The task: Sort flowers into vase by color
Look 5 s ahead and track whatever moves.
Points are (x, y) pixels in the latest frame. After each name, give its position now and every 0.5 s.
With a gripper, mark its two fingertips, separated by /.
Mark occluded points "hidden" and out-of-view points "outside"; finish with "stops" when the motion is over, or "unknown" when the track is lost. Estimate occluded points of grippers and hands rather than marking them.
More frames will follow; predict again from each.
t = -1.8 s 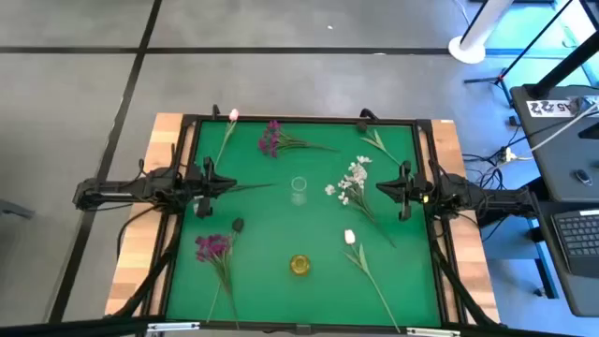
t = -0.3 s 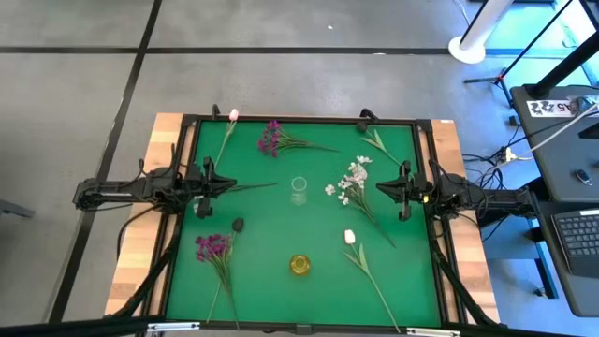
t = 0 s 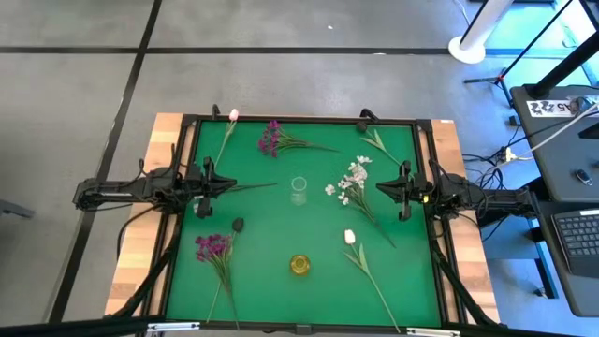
robot's left gripper: (236, 182)/(236, 183) (236, 182)/(236, 183) (236, 182)/(236, 183) (236, 182)/(236, 183) (236, 182)/(236, 183) (236, 182)/(236, 183) (235, 180)/(235, 181) (235, 180)/(235, 181) (236, 182)/(236, 183) (236, 181)/(236, 182) (234, 170)/(234, 171)

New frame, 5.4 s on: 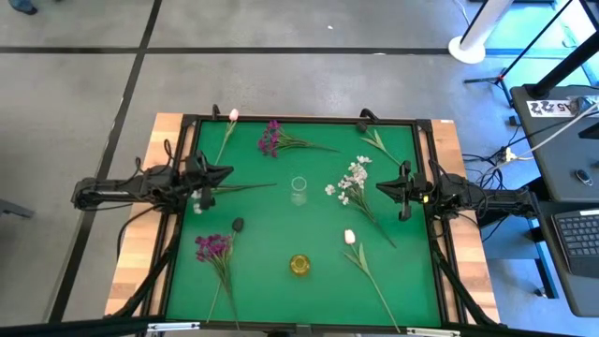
robot's left gripper: (232, 169)/(233, 169) (238, 170)/(238, 170) (220, 215)/(220, 216) (210, 231)/(211, 231) (205, 265)/(206, 266) (192, 269)/(192, 270) (205, 264)/(206, 264) (200, 258)/(210, 261) (206, 258)/(218, 259) (212, 253)/(222, 255) (222, 256)/(222, 257)

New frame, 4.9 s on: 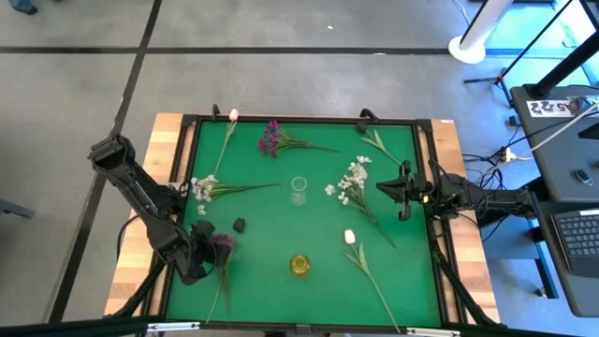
purple flower bunch: (219, 257) (238, 235) (264, 187) (287, 148) (293, 147) (295, 156) (299, 166) (301, 163) stops
robot's left gripper: (217, 255)/(219, 255) (236, 236)/(236, 236) (241, 164)/(242, 164) (287, 153)/(287, 153) (293, 153)/(293, 153) (294, 163)/(294, 163) (292, 167)/(294, 174) (263, 150)/(270, 166) (225, 175)/(233, 188) (222, 174)/(228, 187) (223, 179)/(230, 191)

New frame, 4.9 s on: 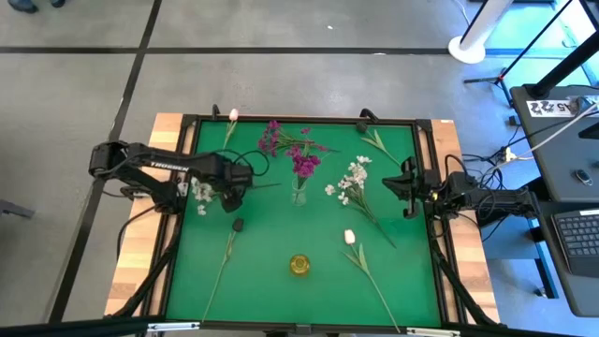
white flower bunch: (219, 190) (219, 190) (217, 193) (215, 197) (213, 199) (211, 205) (211, 225) (228, 237) (232, 240) (235, 244) (235, 244)
robot's left gripper: (223, 180)/(229, 192) (223, 179)/(230, 190) (225, 187)/(233, 197) (224, 189)/(227, 193) (225, 187)/(226, 188) (225, 194)/(226, 195) (224, 217)/(224, 218) (243, 227)/(243, 227) (248, 229)/(248, 229) (251, 234)/(251, 234) (251, 233)/(251, 234)
robot's right gripper: (382, 183)/(382, 181) (382, 183)/(382, 182) (382, 183)/(382, 182) (382, 182)/(382, 181) (400, 175)/(399, 173) (391, 173)/(390, 171) (320, 206)/(319, 203) (287, 214)/(287, 212) (279, 216)/(277, 206) (280, 214)/(277, 203) (279, 215)/(278, 212)

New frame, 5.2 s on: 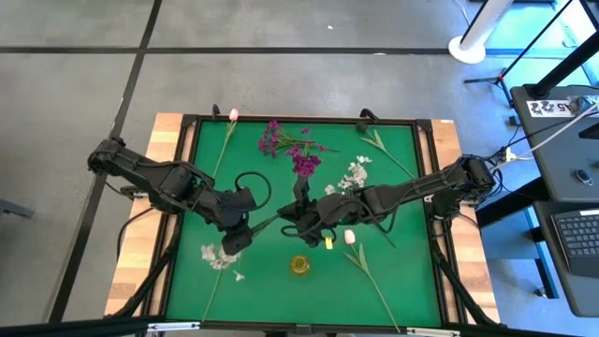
white flower bunch: (235, 243) (235, 246) (234, 248) (248, 242) (284, 226) (301, 224) (279, 250) (255, 271) (248, 267) stops
robot's left gripper: (251, 233)/(251, 233) (252, 228)/(253, 232) (253, 200)/(254, 208) (225, 188)/(227, 197) (212, 192)/(214, 202) (230, 213)/(233, 222) (244, 236)/(246, 242) (247, 240)/(248, 247) (248, 243)/(250, 250) (248, 244)/(250, 250) (252, 240)/(254, 246)
robot's right gripper: (279, 216)/(278, 213) (280, 216)/(280, 215) (283, 216)/(283, 215) (300, 224)/(300, 224) (325, 222)/(325, 221) (332, 224)/(332, 223) (305, 252)/(305, 251) (290, 265)/(290, 264) (285, 264)/(285, 263) stops

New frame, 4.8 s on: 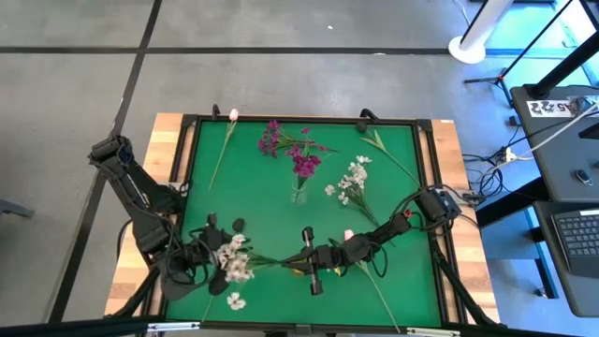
white flower bunch: (243, 263) (251, 272) (251, 271) (252, 271) (254, 271) (256, 273) (258, 278) (263, 274) (270, 263) (278, 252) (280, 240)
robot's left gripper: (250, 241)/(252, 247) (252, 240)/(254, 246) (252, 241)/(254, 247) (253, 240)/(255, 246) (255, 240)/(256, 246) (255, 240)/(256, 246) (244, 239)/(245, 246) (233, 236)/(233, 243) stops
robot's right gripper: (282, 264)/(282, 263) (283, 274)/(281, 265) (284, 281)/(280, 265) (286, 278)/(281, 260) (276, 278)/(272, 260) (274, 272)/(273, 268) (274, 271)/(274, 271) (280, 268)/(280, 267) (295, 259)/(295, 259) (296, 259)/(295, 258) (292, 246)/(291, 245)

